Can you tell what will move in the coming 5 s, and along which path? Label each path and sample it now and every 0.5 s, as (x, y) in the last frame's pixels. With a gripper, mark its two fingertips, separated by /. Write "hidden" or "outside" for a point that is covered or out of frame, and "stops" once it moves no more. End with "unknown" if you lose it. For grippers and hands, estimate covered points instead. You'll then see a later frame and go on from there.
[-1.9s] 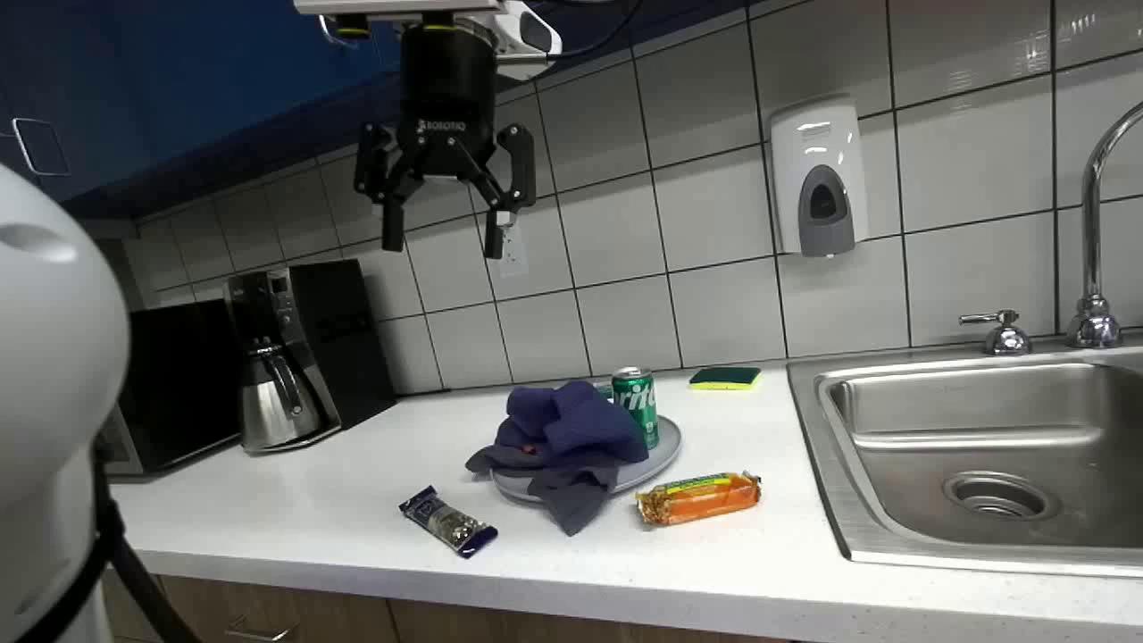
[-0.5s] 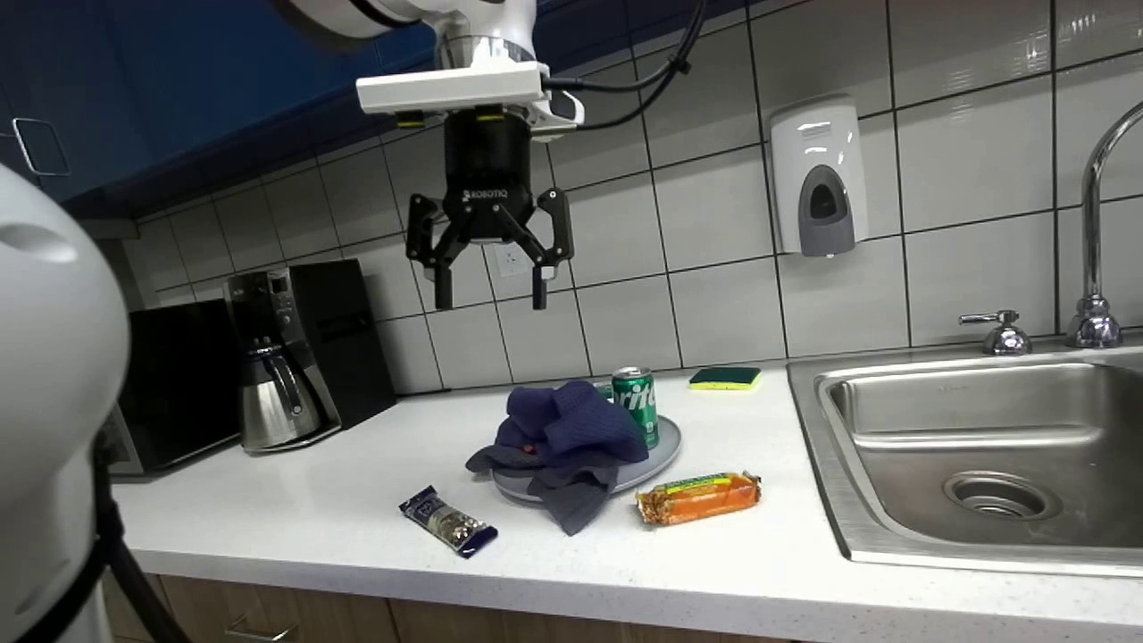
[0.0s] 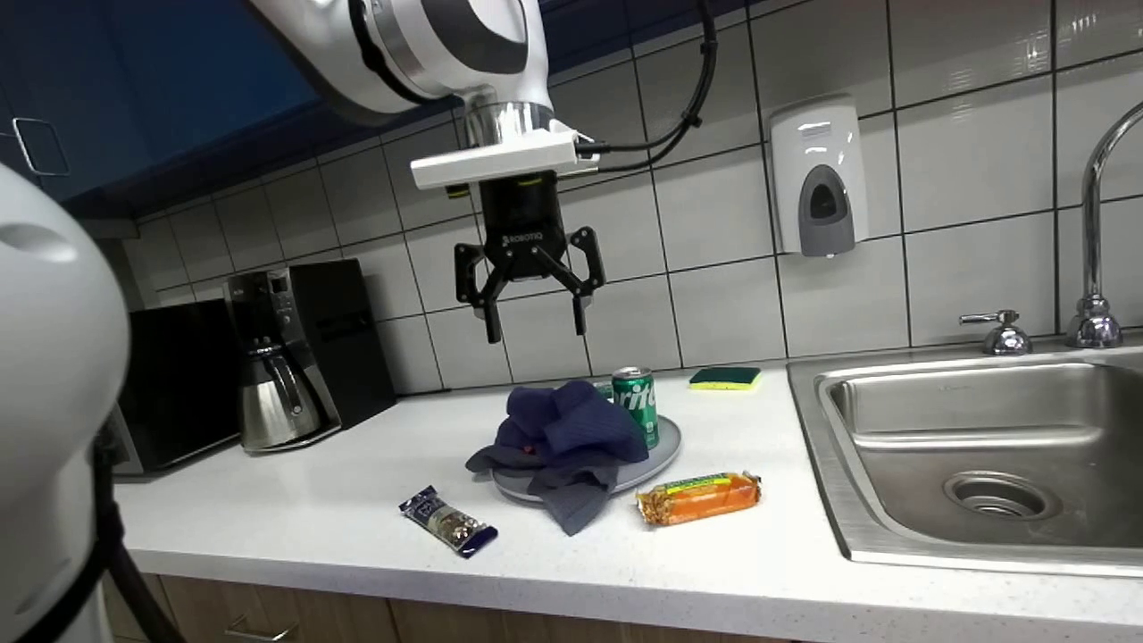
gripper: (580, 334)/(500, 343) (603, 360)/(528, 370) (606, 376)/(535, 386) (595, 386)/(528, 397) (593, 403)/(529, 414) (595, 416)/(533, 427) (599, 413)/(539, 424) (589, 422)/(550, 430) (572, 429)/(565, 431) (567, 416)/(561, 417) (551, 375)/(545, 377)

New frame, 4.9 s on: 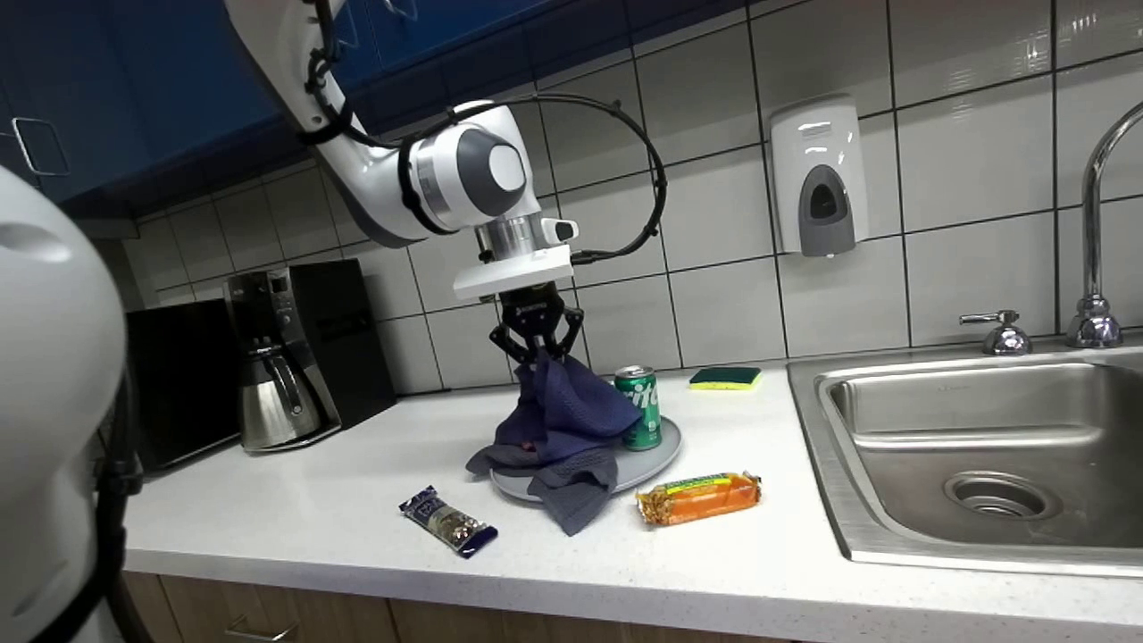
navy blue cloth: (564, 413) (540, 399) (515, 387) (489, 387) (465, 392) (457, 400) (449, 407) (446, 413) (446, 419) stops
gripper: (557, 383)/(550, 384) (531, 360)/(525, 362) (503, 352)/(497, 354) (477, 352)/(471, 354) (454, 352)/(448, 354) (441, 357)/(435, 358) (444, 377)/(438, 378) (448, 401)/(442, 402) (462, 401)/(440, 406) (488, 373)/(437, 383) (510, 369)/(453, 378)

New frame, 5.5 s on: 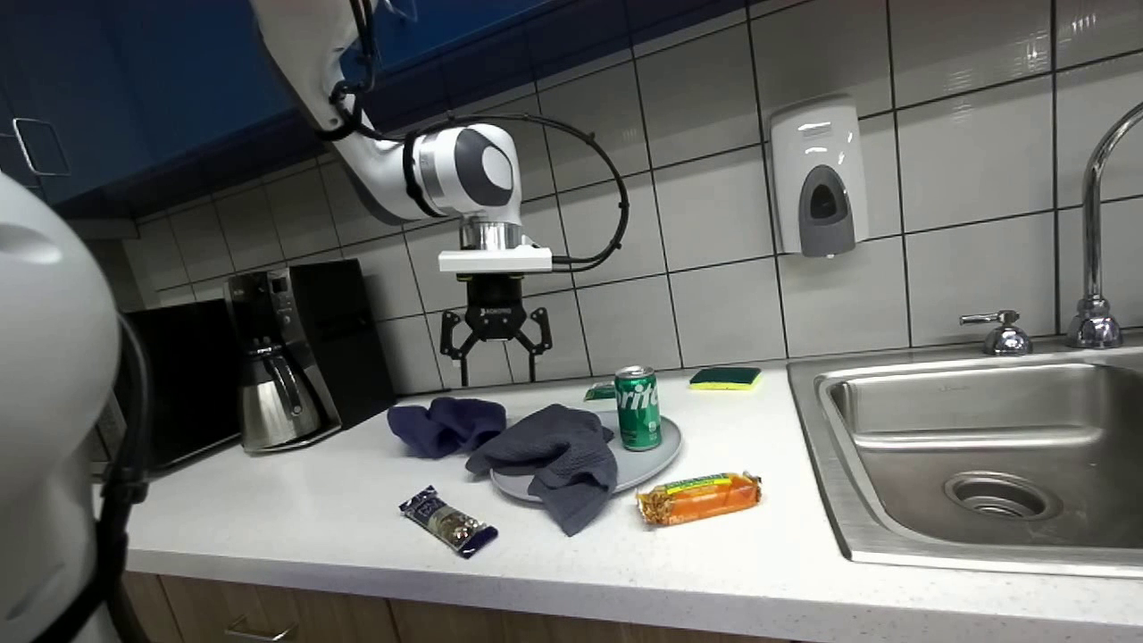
dark gray cloth: (552, 463) (552, 463) (552, 463) (552, 463) (552, 463) (552, 463) (552, 464) (553, 465) (554, 466) (557, 464) (549, 439)
gripper: (530, 381)/(469, 386) (547, 397)/(482, 402) (561, 405)/(495, 416) (574, 409)/(516, 428) (576, 409)/(521, 433) (581, 427)/(529, 455) (587, 442)/(540, 473) (587, 443)/(545, 472) (577, 453)/(562, 464) (575, 453)/(572, 455) (569, 423)/(565, 425)

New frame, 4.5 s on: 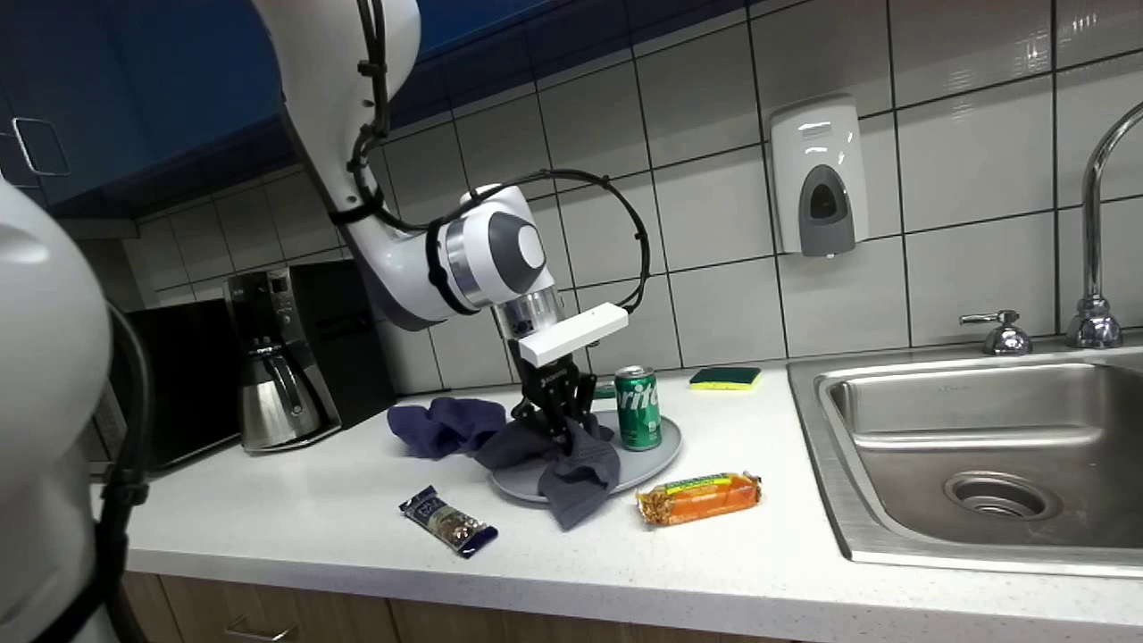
dark gray cloth: (557, 464) (548, 438) (536, 418) (517, 409) (499, 400) (483, 391) (477, 390) (476, 398) (475, 407) stops
gripper: (575, 452)/(572, 455) (568, 420)/(564, 422) (550, 379)/(546, 381) (526, 369)/(522, 370) (503, 371)/(500, 373) (489, 365)/(486, 367) (480, 360)/(477, 362) (481, 370)/(477, 372) (495, 373)/(468, 386) (520, 366)/(477, 382) (535, 363)/(488, 377)

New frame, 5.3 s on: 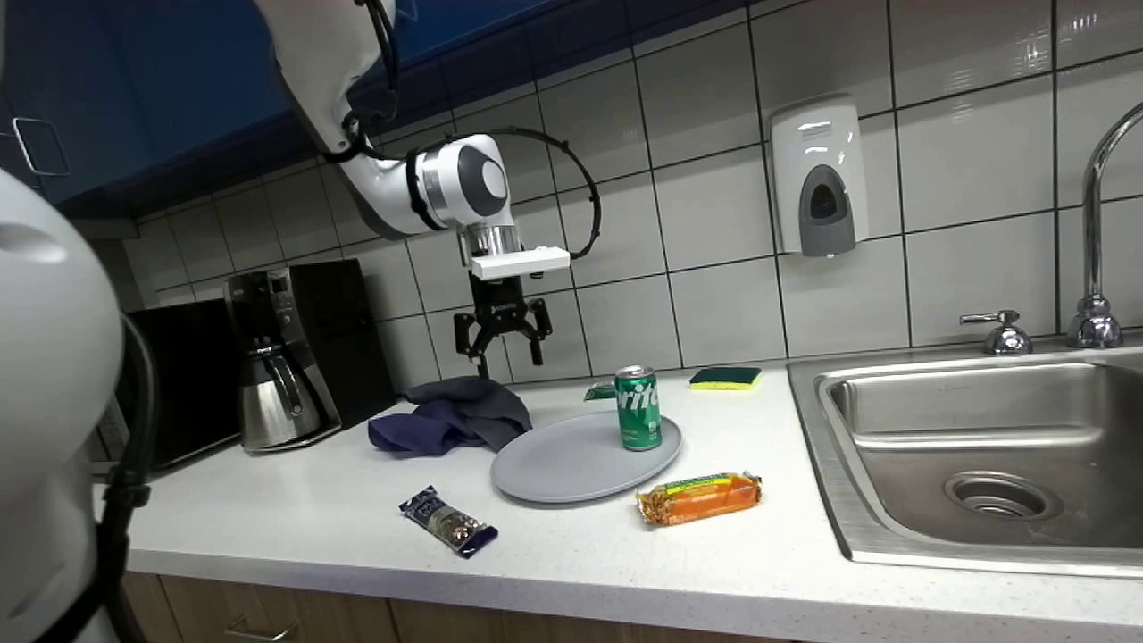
gripper: (536, 365)/(488, 379) (572, 352)/(524, 371) (604, 344)/(552, 367) (643, 334)/(587, 357) (653, 338)/(594, 358) (654, 345)/(595, 363) (660, 356)/(599, 374) (663, 368)/(602, 384) (665, 380)/(605, 396) (659, 392)/(614, 403) (657, 393)/(616, 403)

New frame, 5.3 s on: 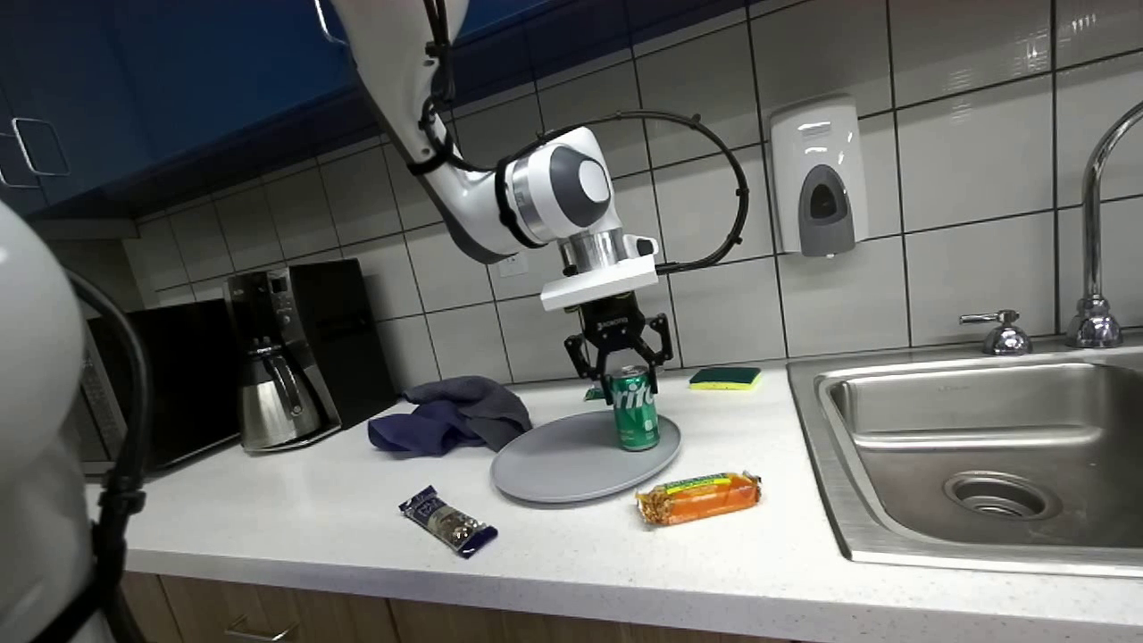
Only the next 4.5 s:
green Sprite can: (634, 409) (668, 399) (702, 390) (735, 382) (744, 407) (746, 411) stops
gripper: (655, 394)/(613, 404) (669, 373)/(627, 383) (720, 353)/(673, 364) (761, 366)/(711, 377) (771, 392)/(720, 402) (772, 397)/(722, 407) (775, 392)/(719, 403) (783, 381)/(710, 397) (768, 366)/(696, 386) (753, 344)/(681, 371)

